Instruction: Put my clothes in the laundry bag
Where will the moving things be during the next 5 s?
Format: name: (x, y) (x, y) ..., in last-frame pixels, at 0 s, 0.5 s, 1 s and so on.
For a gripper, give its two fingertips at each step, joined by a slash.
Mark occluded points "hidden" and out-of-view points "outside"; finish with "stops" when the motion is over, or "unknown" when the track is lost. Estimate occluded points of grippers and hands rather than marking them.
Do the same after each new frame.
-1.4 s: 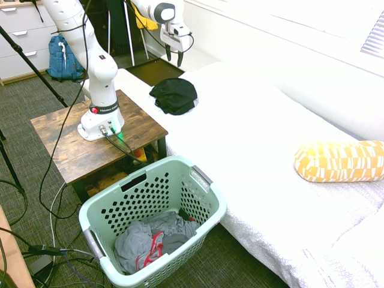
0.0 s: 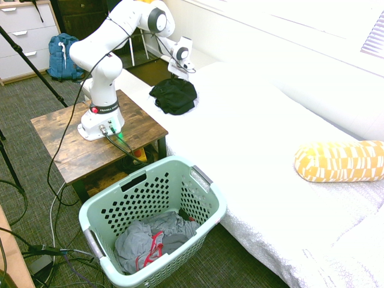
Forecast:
black garment: (174, 96) (174, 97) (173, 97) (173, 98) (173, 97) (180, 80) (193, 63) (173, 96) (142, 147) (146, 192) (151, 233)
robot gripper: (170, 83)/(179, 88) (172, 89)/(178, 93) (172, 90)/(175, 92) (170, 92)/(173, 93) (173, 89)/(176, 90) (179, 61)/(183, 62) (190, 36)/(195, 37) (175, 61)/(180, 63) (148, 109)/(153, 112) (137, 149)/(143, 152) (170, 127)/(176, 132)

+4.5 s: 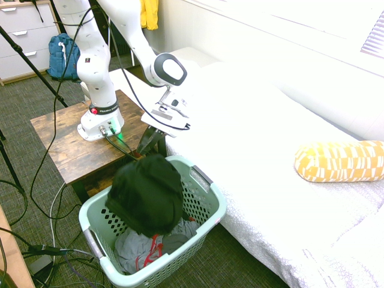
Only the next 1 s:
black garment: (147, 194) (151, 235) (151, 238)
robot gripper: (136, 152)/(143, 155) (172, 125)/(179, 130) (199, 77)/(208, 81)

